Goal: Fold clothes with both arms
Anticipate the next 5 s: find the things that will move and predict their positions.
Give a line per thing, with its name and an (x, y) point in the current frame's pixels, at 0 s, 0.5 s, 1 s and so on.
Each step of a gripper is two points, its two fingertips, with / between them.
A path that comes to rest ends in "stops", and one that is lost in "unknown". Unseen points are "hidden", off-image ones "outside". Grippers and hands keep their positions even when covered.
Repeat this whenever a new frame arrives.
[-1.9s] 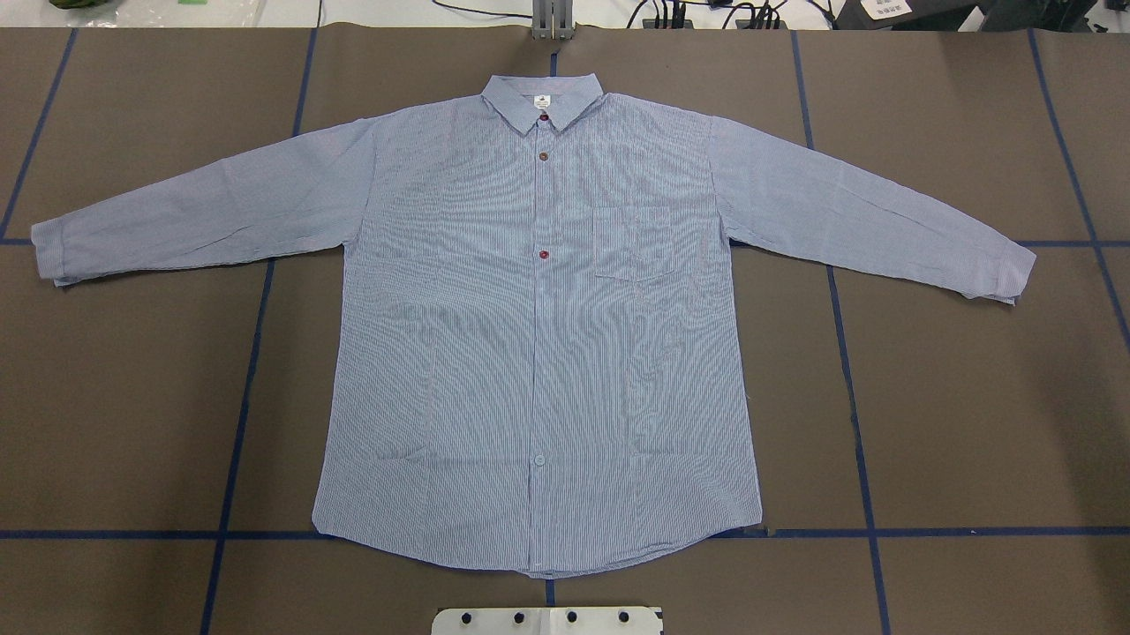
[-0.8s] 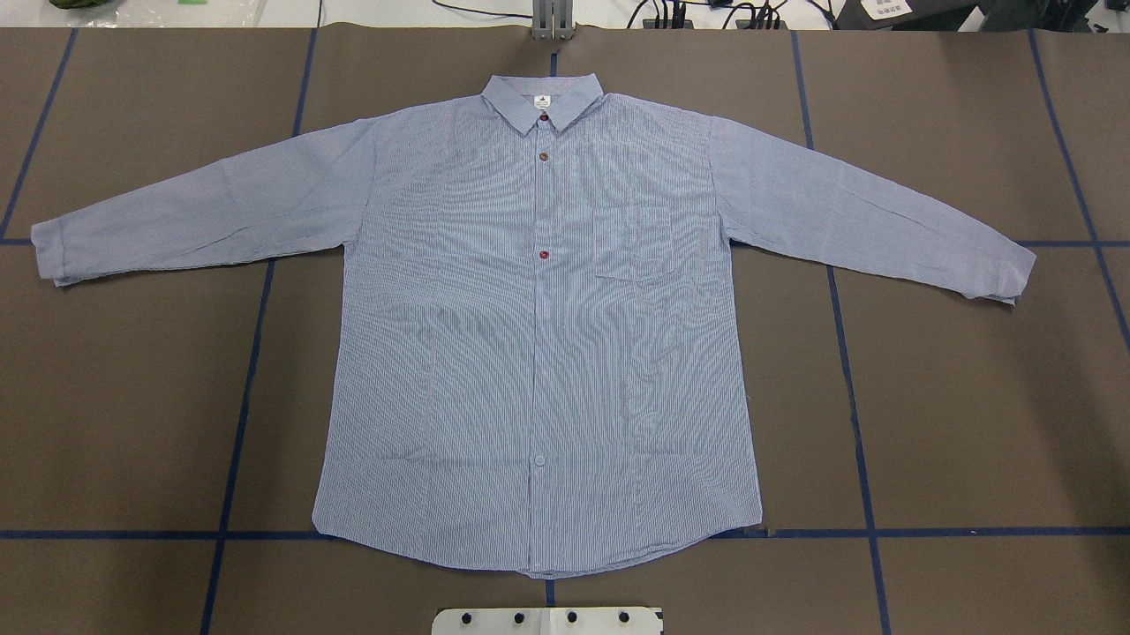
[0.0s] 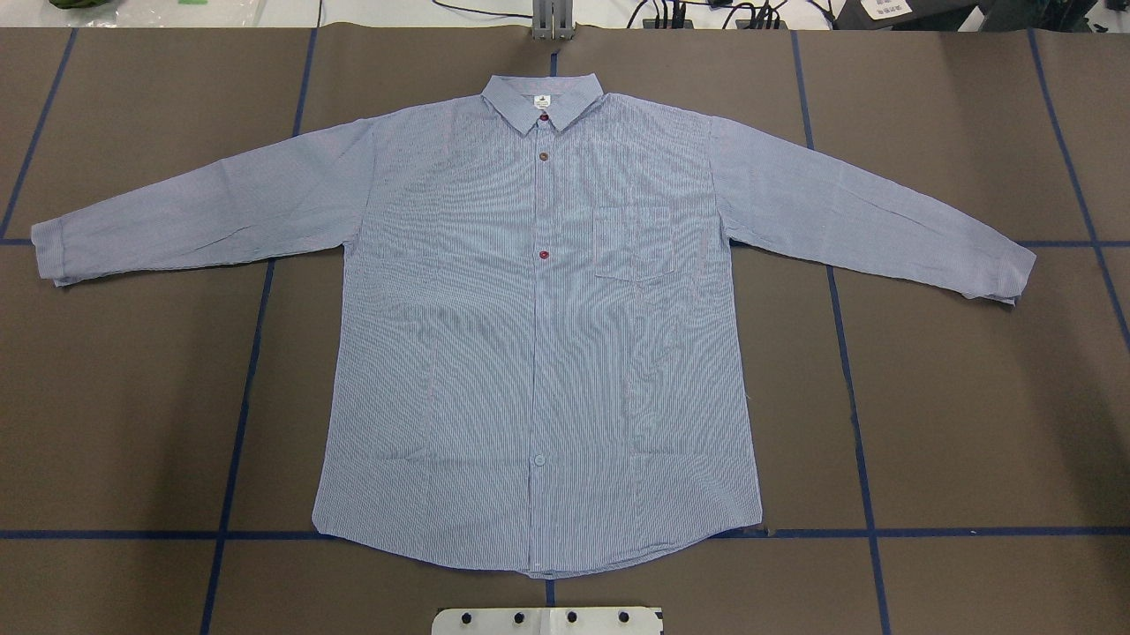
blue striped shirt: (535, 307) (535, 307) (535, 307) (535, 307) (535, 307) (535, 307) (535, 307) (534, 307) (529, 307) (516, 310) (504, 314)
robot's right gripper: outside (1032, 255)/(1090, 247) (1017, 267)/(1070, 268) (1000, 280)/(1044, 283) (997, 286)/(1033, 288) (990, 288)/(1025, 289) (998, 289)/(1019, 290) (999, 279)/(999, 279) (917, 212)/(917, 212) (676, 140)/(676, 140) (517, 156)/(518, 156)

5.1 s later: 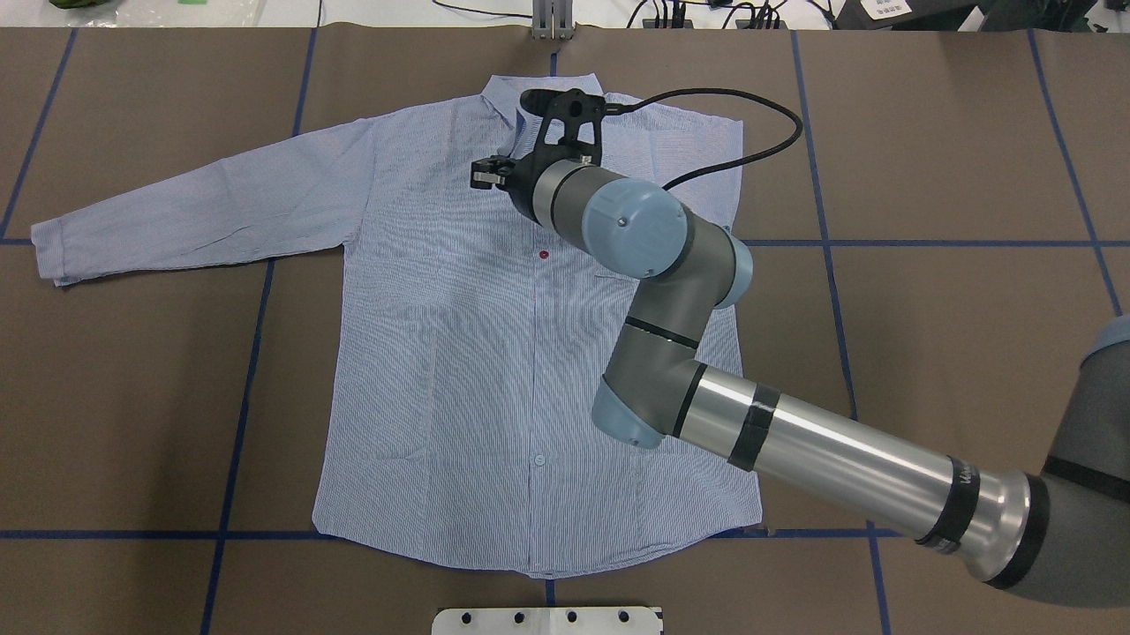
robot's left gripper: outside outside outside outside outside outside outside (22, 248)/(65, 249) (37, 262)/(72, 261) (39, 263)/(69, 262) (64, 260)/(65, 260)
robot's right gripper: (494, 163)/(495, 163) (444, 194)/(445, 194) (430, 212)/(436, 212) (409, 207)/(461, 203) (478, 174)/(549, 170) (668, 116)/(743, 102) (865, 107)/(933, 88) (939, 107)/(1004, 89) stops

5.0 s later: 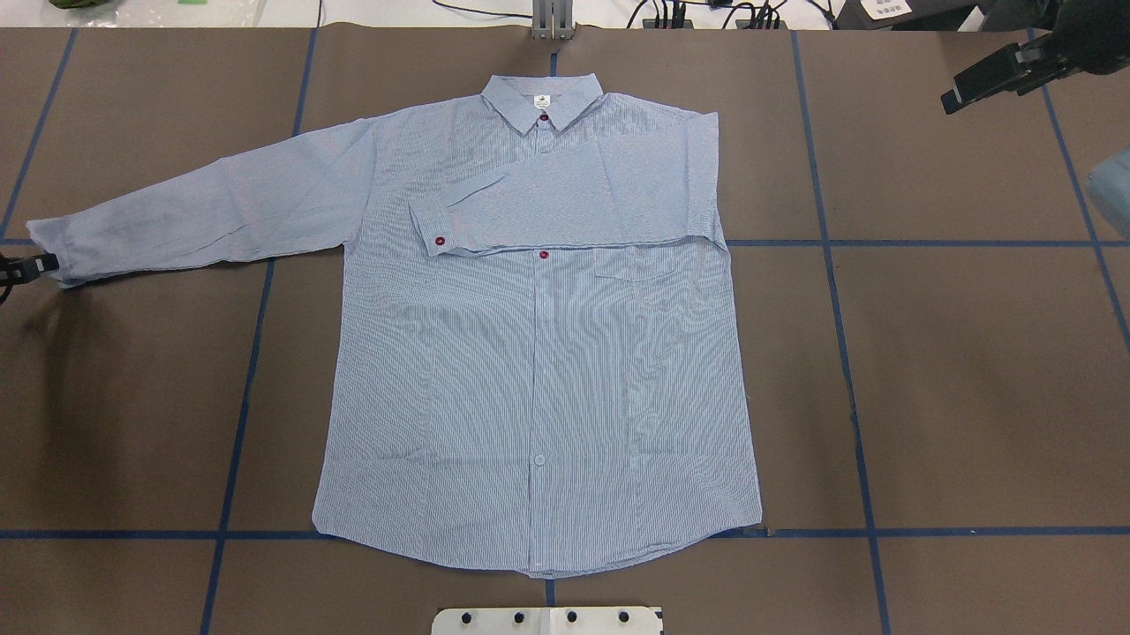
blue striped shirt: (500, 317) (504, 319) (514, 323) (524, 327) (532, 332) stops
robot's left gripper: (62, 260)/(63, 260) (119, 240)/(119, 240) (223, 192)/(224, 192) (383, 173)/(383, 173) (503, 178)/(504, 178) (584, 203)/(584, 203) (615, 226)/(616, 226) (606, 238)/(635, 231) (509, 272)/(581, 272) (414, 305)/(486, 307) (324, 390)/(396, 391)
robot's right gripper: (946, 105)/(1012, 87) (946, 107)/(1012, 89) (948, 111)/(1014, 93) (951, 114)/(1017, 96) (952, 115)/(1018, 97) (953, 116)/(1020, 98) (954, 118)/(1021, 100) (951, 120)/(1017, 102) (854, 169)/(925, 158) (725, 321)/(801, 319) (716, 451)/(793, 449)

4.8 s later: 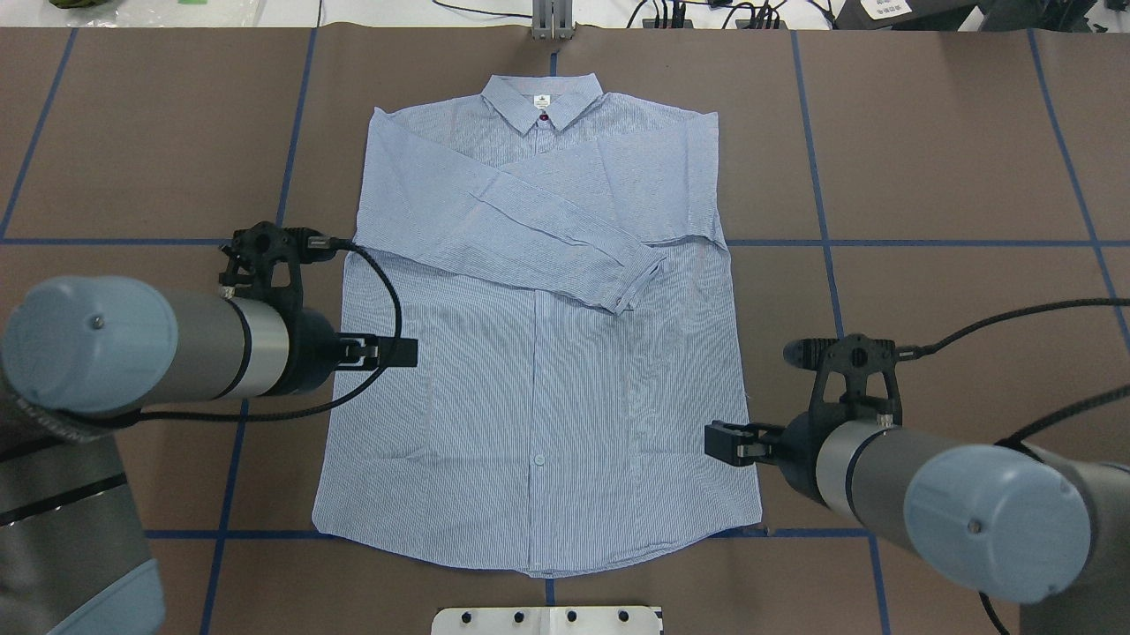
robot's left gripper: (347, 349)/(418, 352) (309, 465)/(380, 463) (301, 500)/(371, 497) (303, 502)/(362, 498) (307, 502)/(356, 498) (309, 504)/(353, 500) (311, 508)/(352, 505) (323, 512)/(344, 510) (333, 510)/(335, 510) stops
robot's right gripper: (716, 424)/(793, 423) (714, 464)/(792, 462) (714, 466)/(791, 464) (713, 468)/(790, 465) (713, 470)/(790, 467) (712, 472)/(790, 468) (712, 473)/(790, 469) (713, 473)/(790, 468) (719, 488)/(796, 486) (718, 507)/(788, 508) (720, 498)/(774, 499)

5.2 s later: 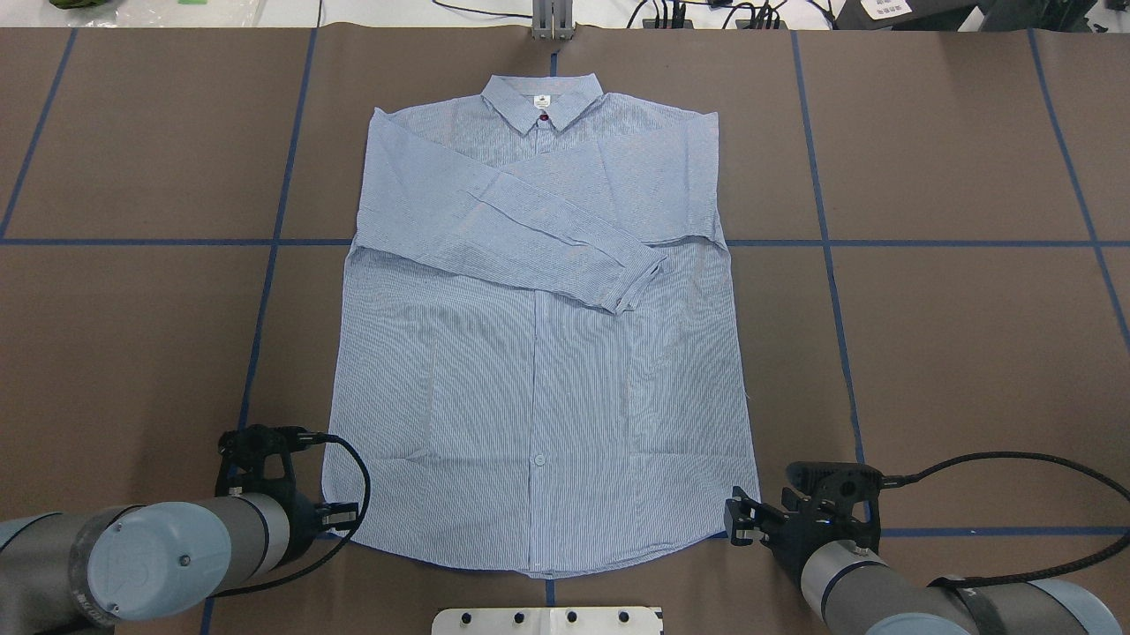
blue striped shirt: (539, 337) (539, 337) (539, 337) (539, 337) (539, 337) (540, 338) (535, 358) (530, 379) (529, 358) (533, 306) (532, 276)
robot's left gripper: (334, 510)/(336, 510) (334, 510)/(336, 510) (335, 509)/(336, 509) (336, 509)/(337, 509) (338, 510)/(339, 509) (342, 509)/(343, 509) (333, 525)/(335, 524) (251, 503)/(254, 503) (300, 371)/(302, 371) (312, 251)/(314, 251) (349, 186)/(350, 186)
robot's right gripper: (733, 493)/(781, 494) (738, 492)/(778, 492) (737, 497)/(772, 497) (737, 500)/(767, 500) (744, 504)/(753, 504) (747, 504)/(748, 504) (777, 505)/(779, 505) (840, 480)/(842, 480) (753, 350)/(754, 351) (732, 212)/(733, 213) (695, 156)/(696, 156)

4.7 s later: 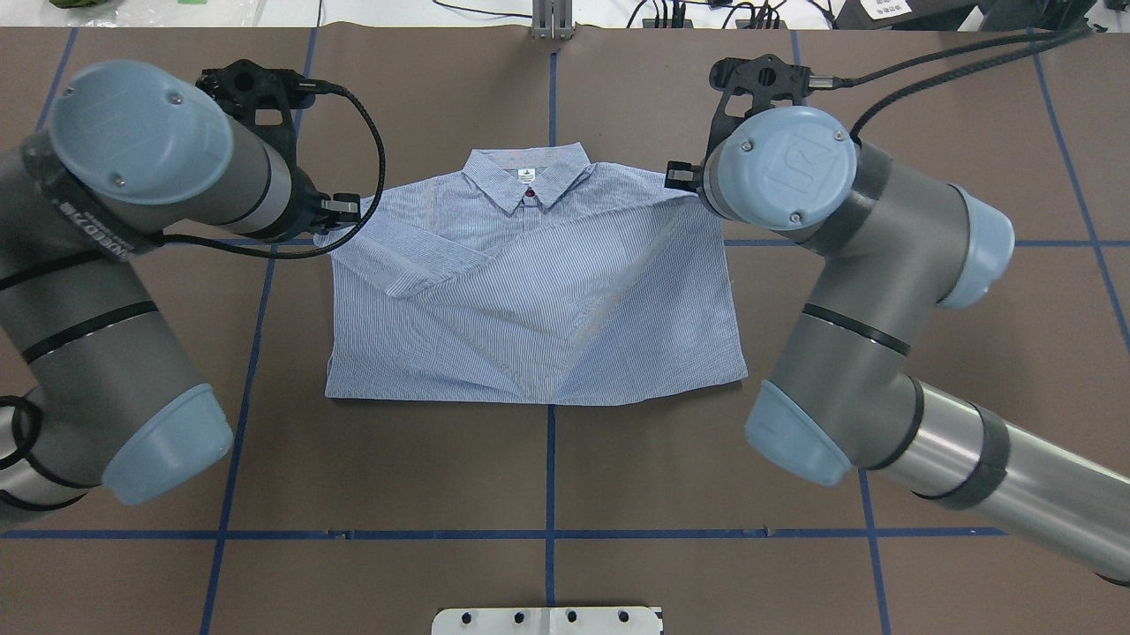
blue striped shirt: (535, 286) (531, 270) (527, 254) (524, 248) (523, 247) (523, 247) (523, 247) (523, 247) (524, 246) (505, 242) (480, 225)
robot's left gripper: (324, 222)/(326, 222) (355, 167)/(357, 167) (339, 151)/(341, 152) (326, 137)/(328, 137) (312, 143)/(351, 150) (289, 203)/(352, 215) (287, 300)/(343, 308) (316, 337)/(358, 342) (345, 340)/(345, 340) (311, 304)/(312, 304) (270, 180)/(271, 180)
robot's right gripper: (712, 183)/(713, 183) (696, 143)/(697, 143) (708, 132)/(709, 132) (722, 135)/(723, 135) (688, 140)/(730, 141) (681, 145)/(746, 147) (684, 152)/(750, 153) (684, 153)/(750, 154) (684, 155)/(749, 156) (675, 167)/(740, 167) (664, 177)/(729, 177)

